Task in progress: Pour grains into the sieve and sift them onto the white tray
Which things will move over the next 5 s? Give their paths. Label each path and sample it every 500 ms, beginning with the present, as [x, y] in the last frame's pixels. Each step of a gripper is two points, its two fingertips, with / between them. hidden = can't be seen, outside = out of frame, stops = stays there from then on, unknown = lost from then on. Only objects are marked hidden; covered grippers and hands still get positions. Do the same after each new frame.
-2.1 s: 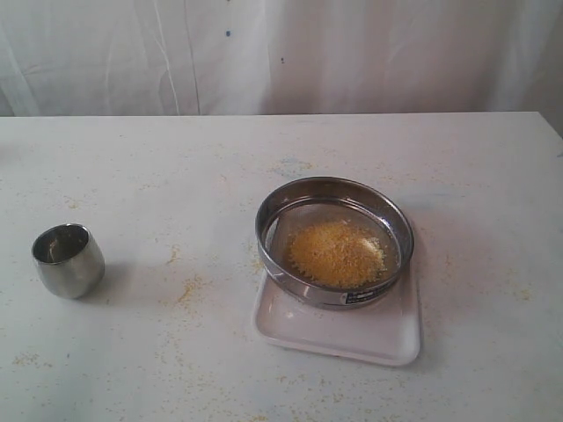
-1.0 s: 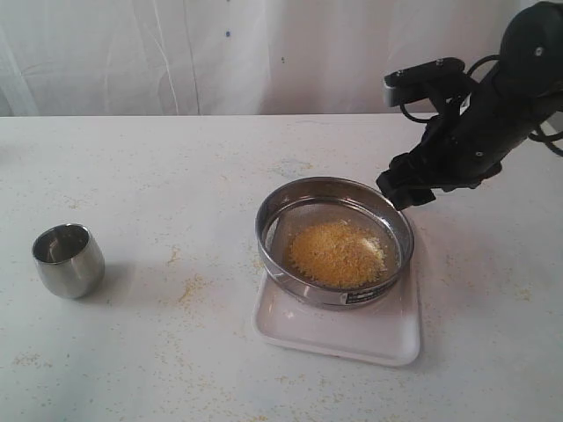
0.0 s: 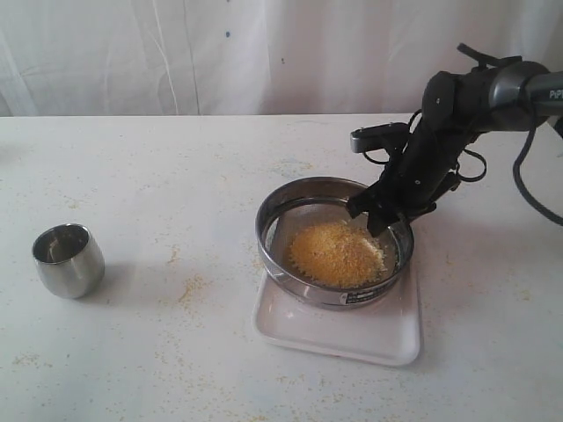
round metal sieve: [334, 243] [327, 246] [336, 227] [332, 226] [331, 235] [334, 239] [338, 244] [336, 252] [339, 256] [325, 256] [339, 249]
yellow and white grains: [336, 255] [329, 258] [337, 243] [334, 244] [333, 252] [335, 256] [337, 260] [336, 264] [338, 266] [326, 266] [336, 262]
robot's right gripper: [370, 236]/[393, 229] [379, 229]/[382, 228] [403, 200]/[406, 199] [378, 207]/[381, 206] [396, 200]/[399, 199] [394, 213]/[397, 212] [384, 217]/[387, 216] [373, 219]/[376, 218] [385, 221]/[387, 220] [371, 221]/[374, 220] [384, 217]/[387, 216]

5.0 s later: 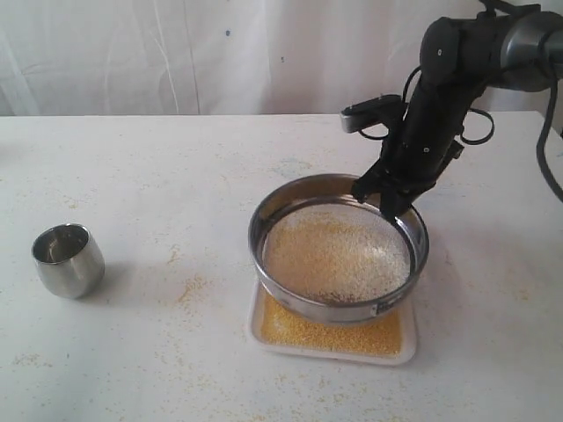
round metal sieve: [339, 249] [327, 245] [338, 253] [347, 238] [346, 228] [348, 235] [349, 242] [346, 245] [341, 246] stops
yellow and white grains: [336, 262] [329, 259] [336, 264] [342, 257] [340, 251] [340, 253] [340, 256] [338, 258] [334, 258] stops
robot's right gripper: [384, 217]/[387, 216] [381, 212]/[384, 211] [383, 225]/[385, 224] [386, 220]/[389, 219] [395, 212]/[398, 211] [389, 218]/[391, 217] [391, 221]/[393, 219] [396, 220]/[399, 219] [396, 221]/[399, 220] [388, 220]/[390, 219] [400, 218]/[403, 217]

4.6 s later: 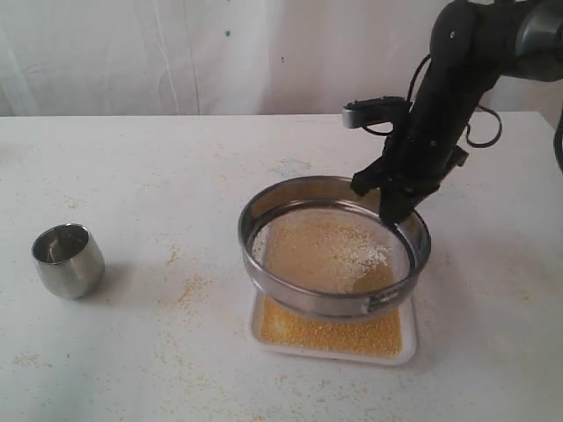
round metal sieve: [334, 247] [340, 245] [341, 251] [338, 263] stops
yellow and white grains: [330, 258] [332, 258] [332, 264] [330, 273] stops
robot's right gripper: [391, 221]/[393, 220] [397, 221]/[400, 220] [394, 237]/[397, 236] [380, 238]/[398, 232] [378, 171]/[402, 164] [502, 167]/[502, 167] outside outside outside stops

